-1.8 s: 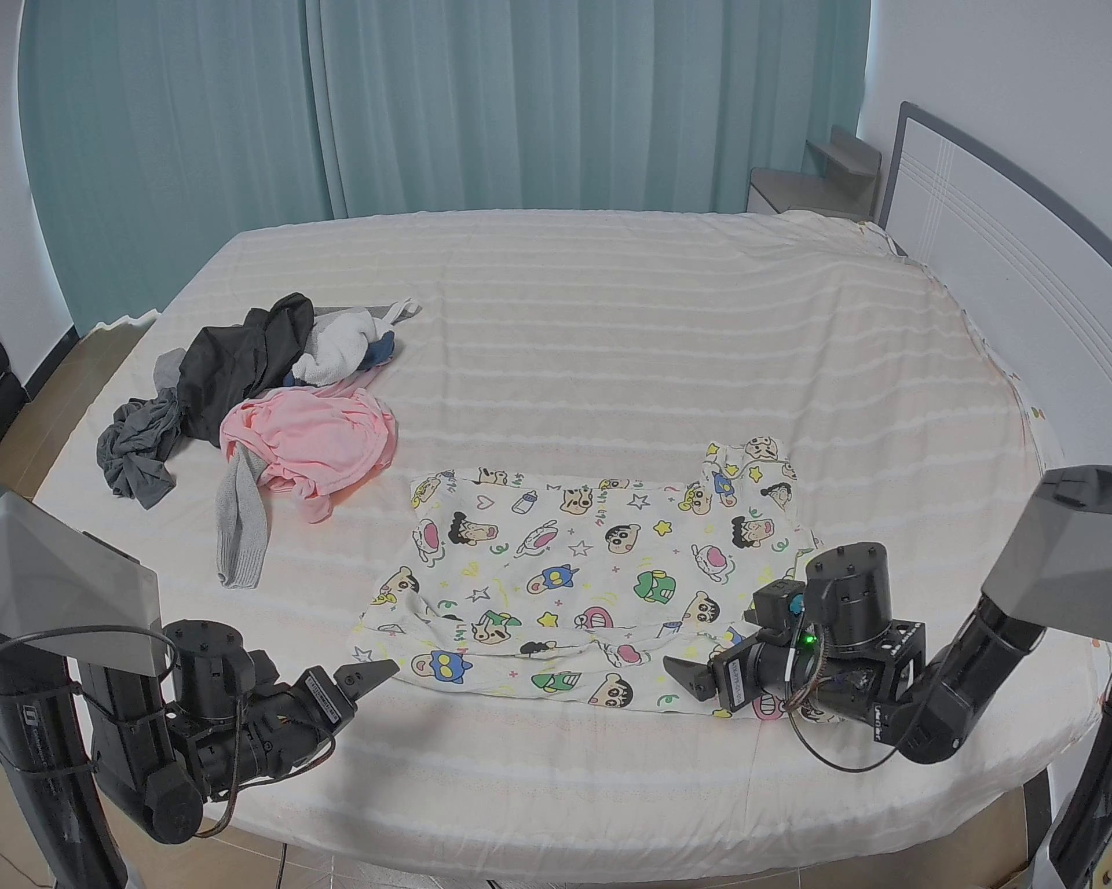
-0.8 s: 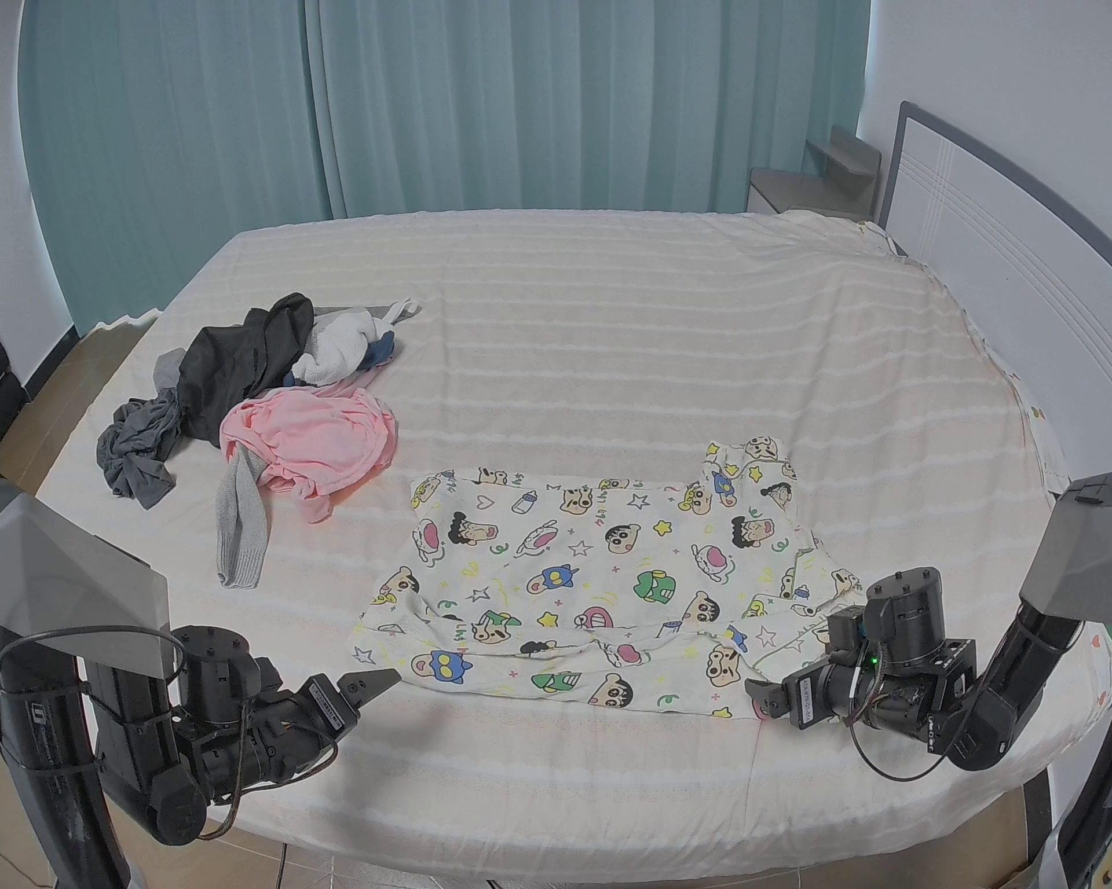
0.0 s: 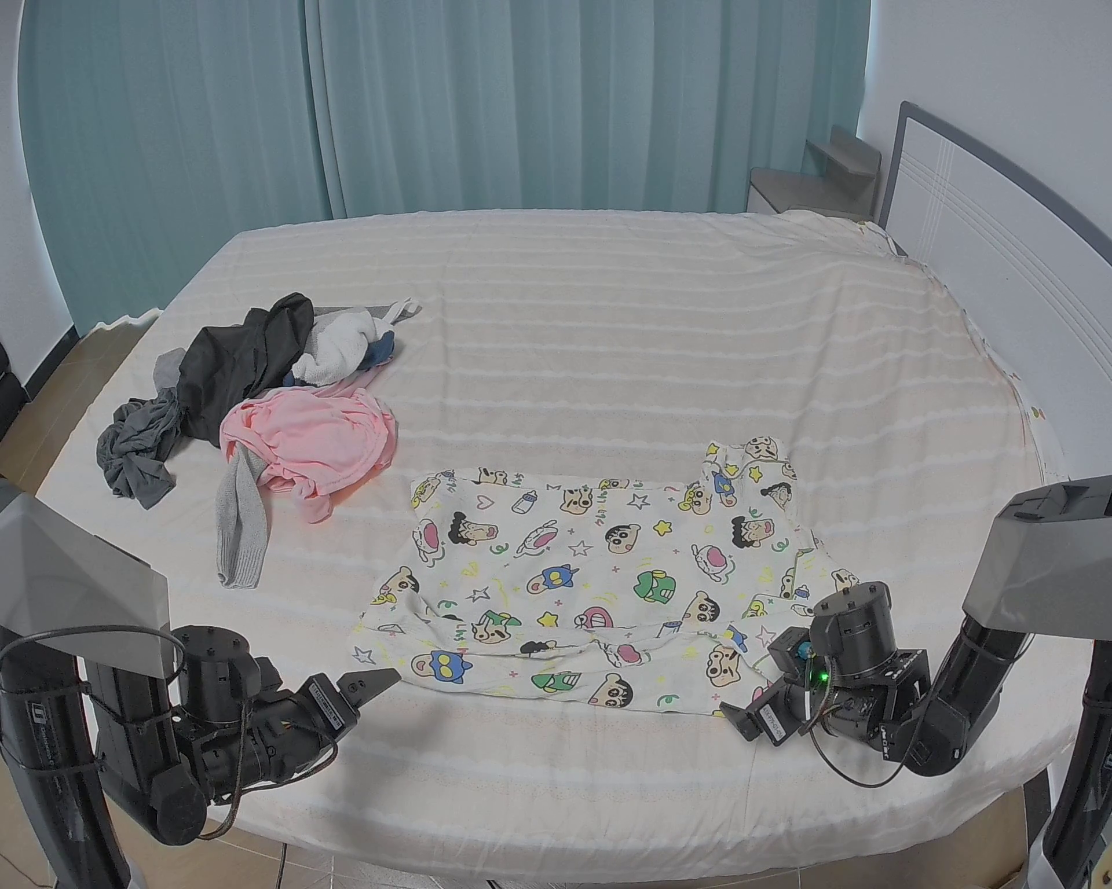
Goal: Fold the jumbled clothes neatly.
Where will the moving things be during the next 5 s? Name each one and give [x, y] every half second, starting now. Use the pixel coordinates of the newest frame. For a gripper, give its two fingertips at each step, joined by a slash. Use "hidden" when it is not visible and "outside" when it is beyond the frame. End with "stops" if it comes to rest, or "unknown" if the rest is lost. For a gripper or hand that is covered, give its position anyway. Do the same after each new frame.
robot's right gripper: [723, 692]/[793, 634] [734, 676]/[798, 625] [761, 647]/[765, 644] [735, 635]/[739, 632] [705, 654]/[710, 650] [693, 653]/[698, 651] [674, 671]/[703, 661] [702, 637]/[782, 627] [767, 635]/[835, 635] [756, 655]/[822, 654] [785, 655]/[788, 655]

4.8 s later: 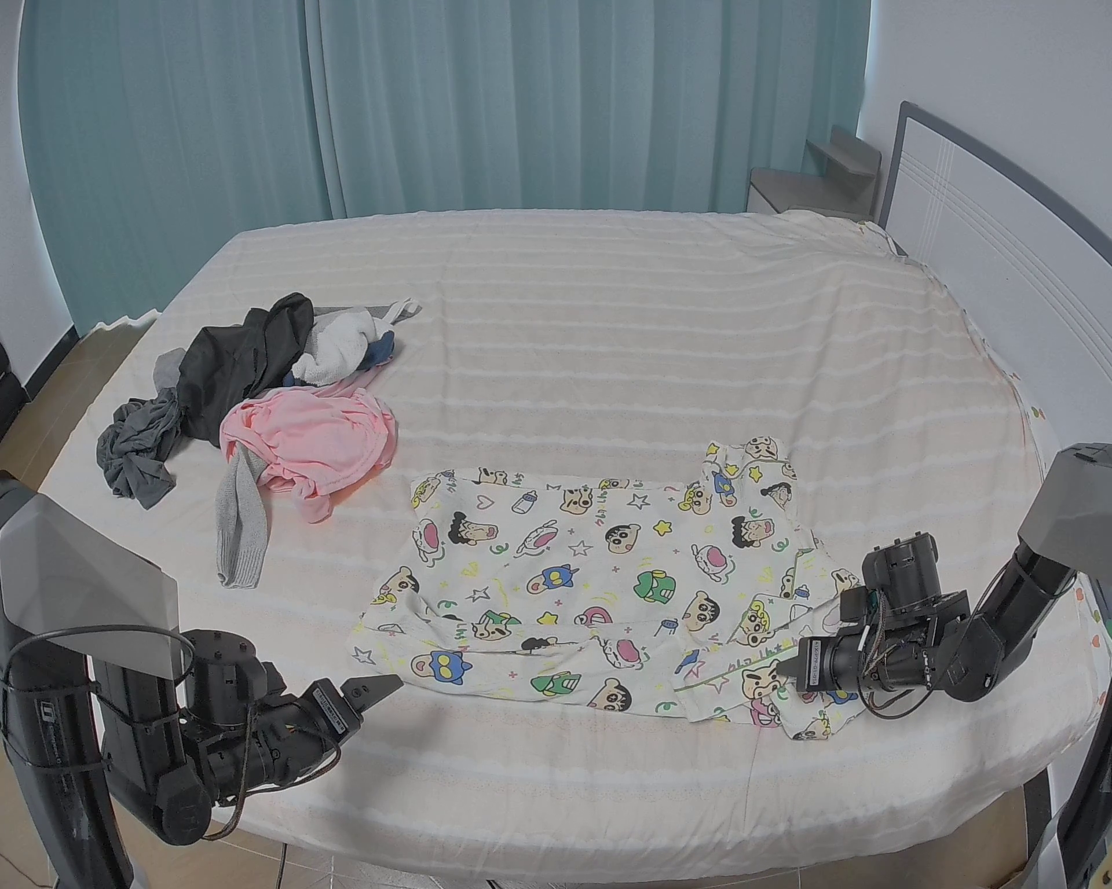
robot's right gripper: [776, 657]/[796, 657] [788, 640]/[791, 640] [794, 600]/[797, 600] [796, 608]/[801, 608] [766, 599]/[836, 596] [792, 602]/[807, 602] [797, 599]/[802, 599] [788, 616]/[793, 616] [792, 658]/[797, 657] [797, 700]/[802, 699] [780, 711]/[816, 705]

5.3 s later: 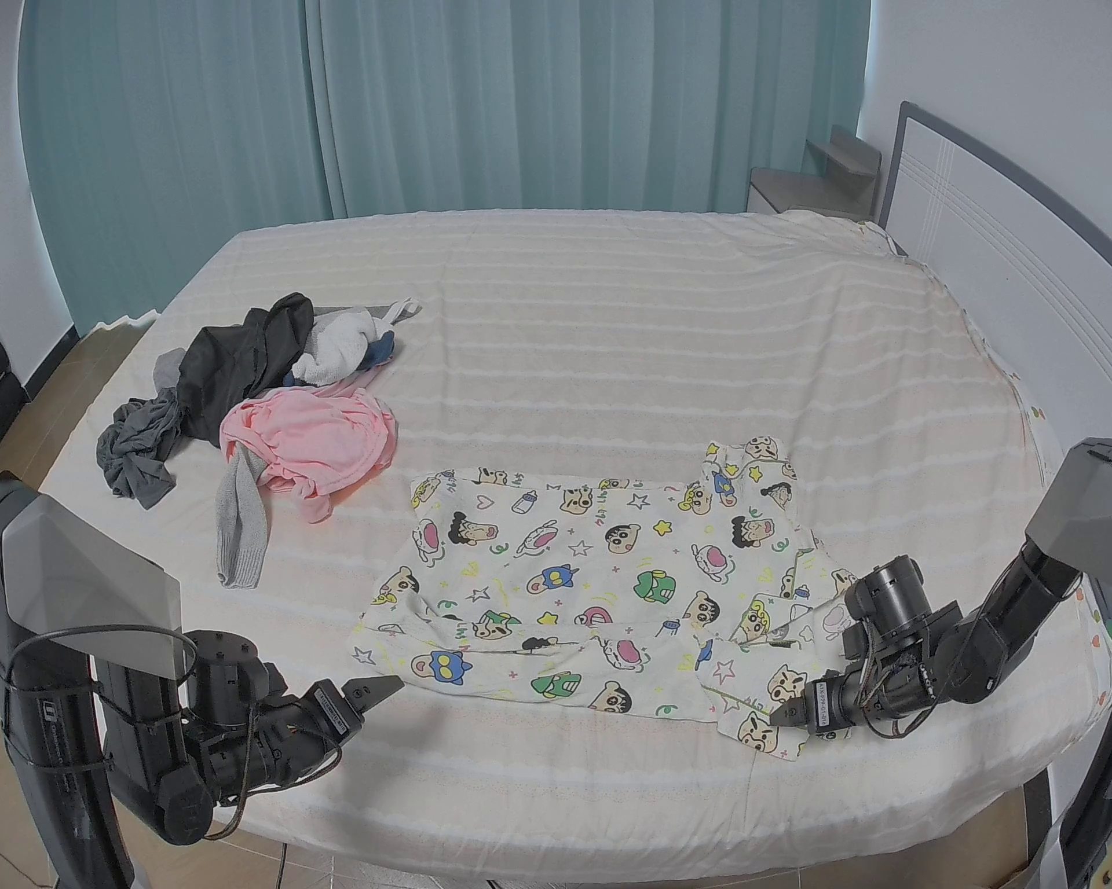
robot's right gripper: [773, 709]/[848, 697] [781, 643]/[852, 641] [789, 645]/[858, 648] [774, 680]/[844, 683] [756, 668]/[825, 673] [769, 638]/[837, 647] [785, 614]/[853, 626] [785, 663]/[854, 668] [749, 671]/[820, 673] [753, 640]/[822, 647] [765, 618]/[832, 627]

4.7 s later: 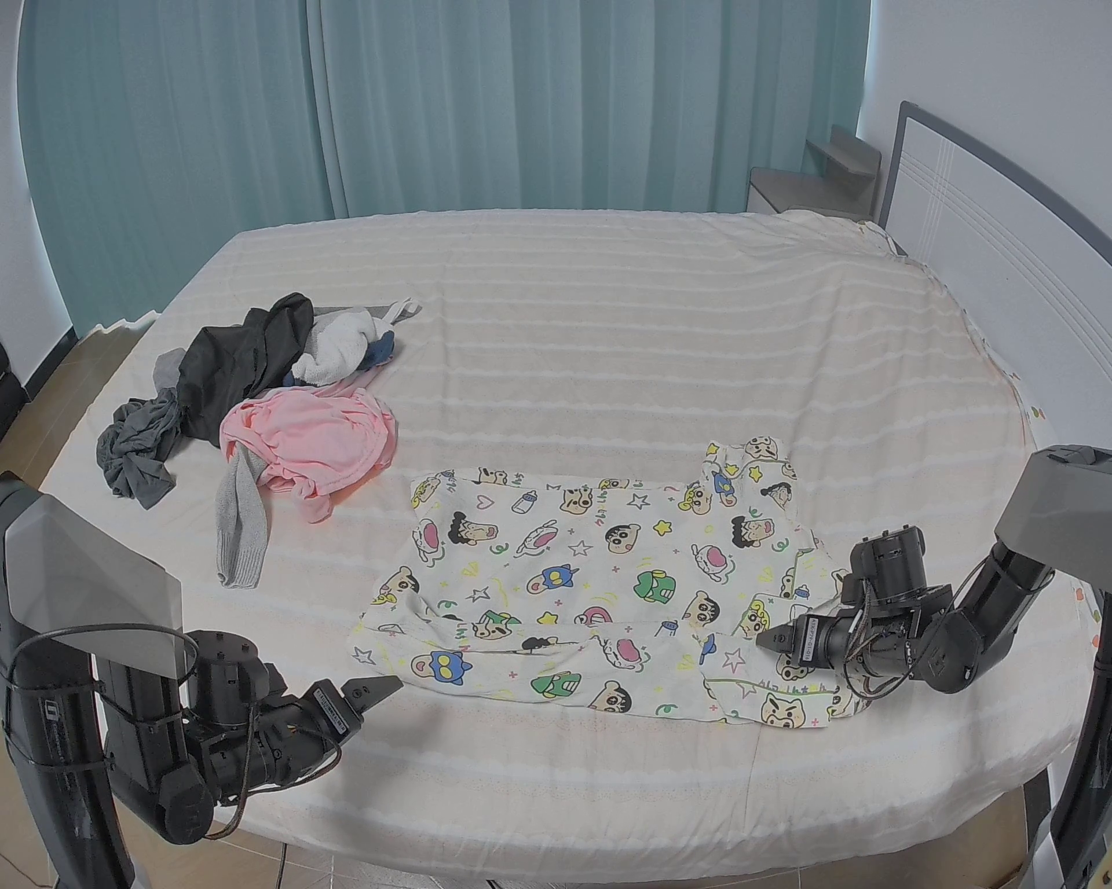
robot's right gripper: [759, 629]/[827, 637] [767, 614]/[833, 623] [792, 582]/[855, 595] [769, 579]/[840, 581] [694, 710]/[771, 704] [655, 748]/[736, 749] [666, 717]/[748, 722] [676, 692]/[757, 700] [681, 668]/[763, 678] [670, 699]/[755, 700] [654, 693]/[736, 690]

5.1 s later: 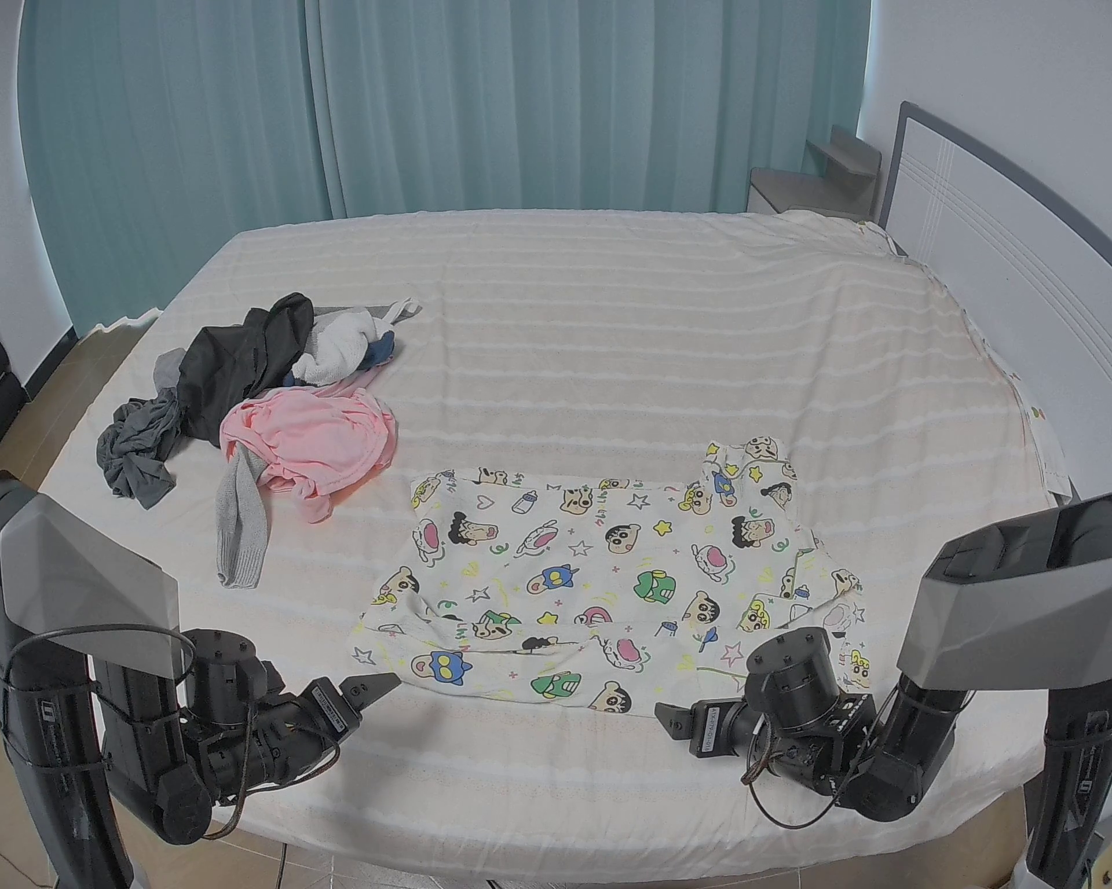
white cartoon-print shirt: [615, 596] [616, 604] [619, 642] [621, 663] [622, 681] [622, 681] [622, 681] [622, 681] [620, 682] stops
robot's left gripper: [346, 725]/[393, 680] [346, 713]/[394, 667] [346, 687]/[395, 640] [340, 684]/[395, 642] [323, 716]/[390, 723] [337, 739]/[399, 765] [344, 746]/[404, 771] [359, 742]/[412, 766] [385, 772]/[388, 773] [380, 787]/[382, 789] [354, 788]/[357, 790]
robot's right gripper: [659, 695]/[740, 692] [737, 670]/[817, 671] [768, 663]/[843, 669] [768, 663]/[843, 669] [779, 678]/[853, 681] [788, 679]/[861, 682] stops

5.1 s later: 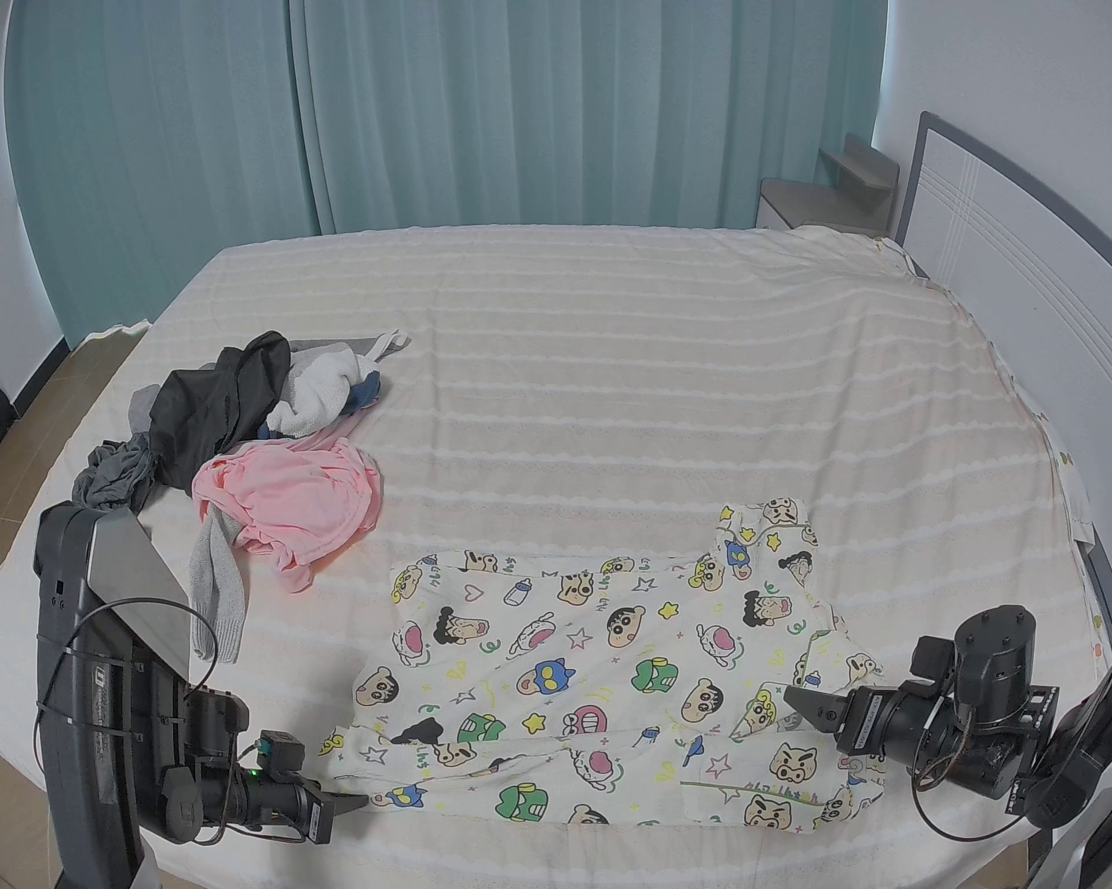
robot's left gripper: [354, 792]/[362, 797] [321, 743]/[374, 771] [287, 637]/[343, 648] [342, 565]/[402, 556] [397, 565]/[459, 553] [388, 586]/[452, 581] [389, 584]/[453, 581] [416, 557]/[432, 556] [419, 534]/[422, 534] stops
robot's right gripper: [791, 680]/[861, 685] [800, 674]/[870, 681] [801, 668]/[870, 676] [808, 665]/[877, 671] [816, 659]/[884, 665] [818, 662]/[886, 668] [821, 663]/[888, 669] [825, 650]/[891, 656] [815, 556]/[877, 569] [802, 539]/[859, 544] [772, 536]/[826, 541]

